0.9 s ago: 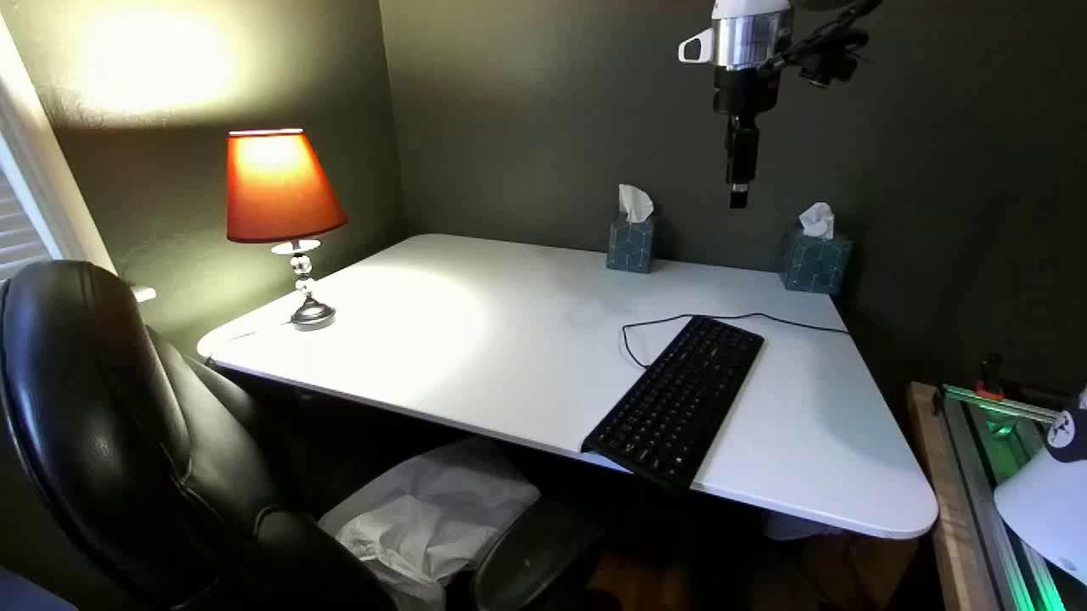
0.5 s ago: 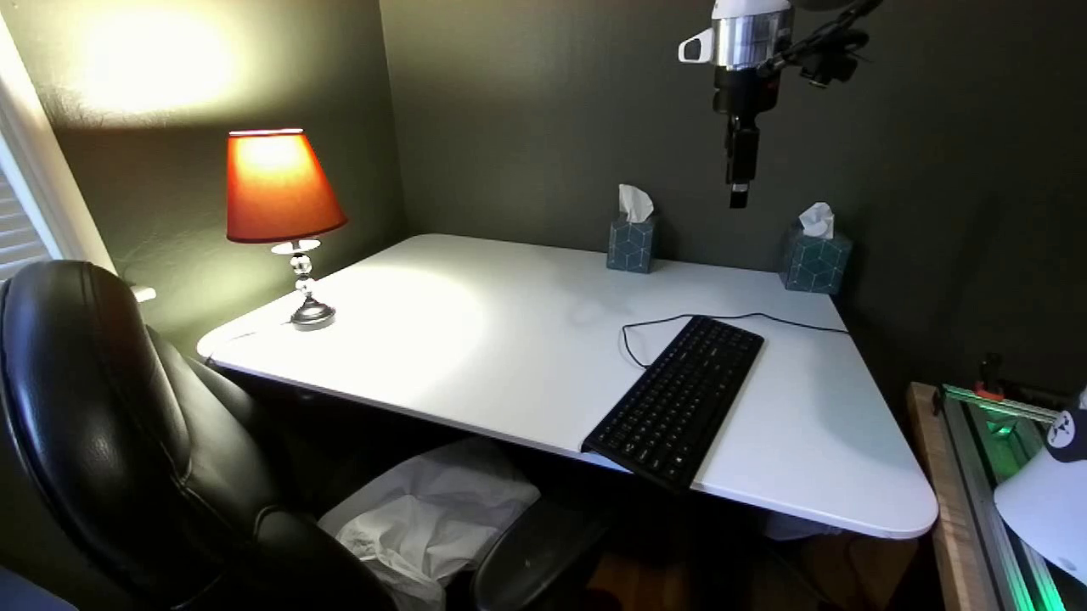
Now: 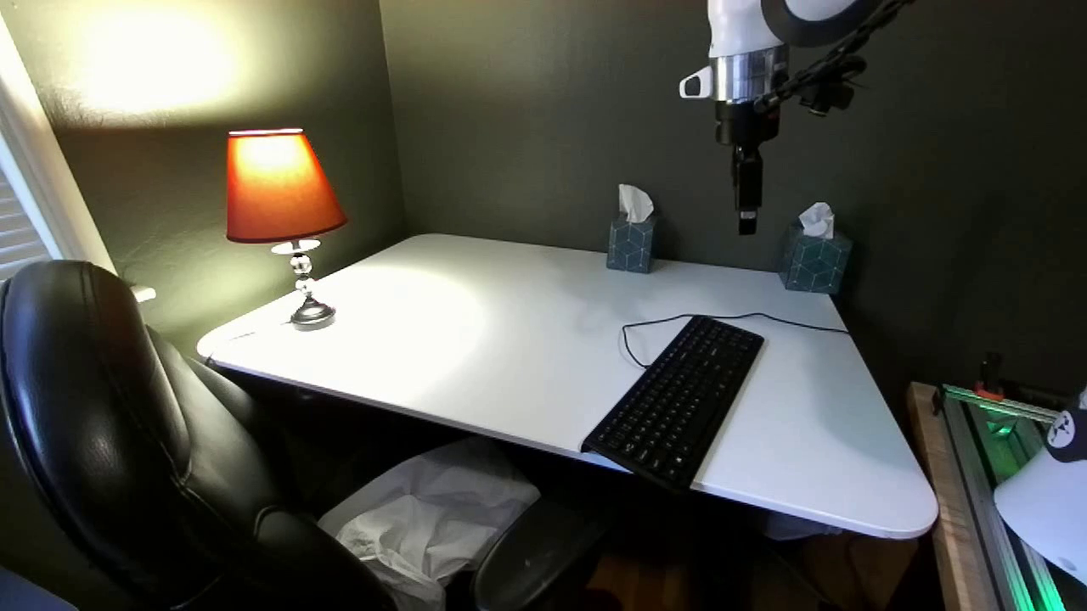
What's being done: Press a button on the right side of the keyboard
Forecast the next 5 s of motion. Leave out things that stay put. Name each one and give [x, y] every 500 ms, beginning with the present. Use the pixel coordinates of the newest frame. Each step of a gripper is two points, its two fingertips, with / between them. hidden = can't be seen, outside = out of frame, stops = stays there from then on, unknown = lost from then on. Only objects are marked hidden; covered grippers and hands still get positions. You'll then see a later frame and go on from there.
gripper: [742, 209]/[747, 233] [761, 247]/[765, 270] [758, 274]/[762, 297] [755, 289]/[759, 312] [753, 306]/[754, 326] [751, 324]/[750, 332] [742, 333]/[742, 333] [732, 340]/[732, 340] [723, 343]/[723, 344] [716, 346]/[716, 346] [712, 350]/[712, 350]

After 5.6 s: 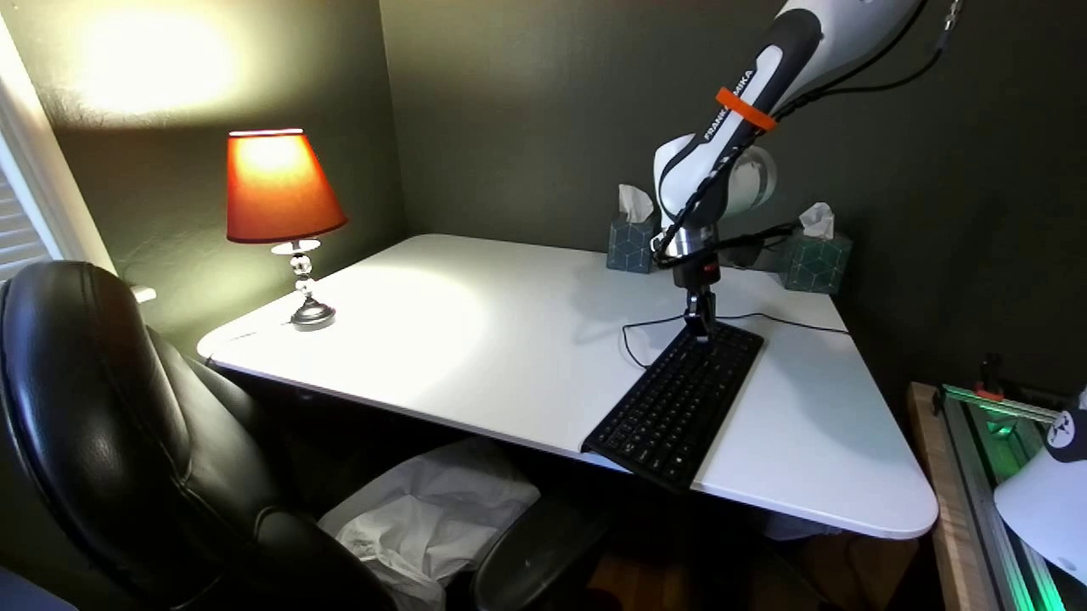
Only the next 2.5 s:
gripper: [708, 352]/[708, 353] [706, 354]/[706, 354] [705, 354]/[705, 354] [704, 353]/[704, 353] [703, 336]/[701, 340] [712, 296]/[705, 313]

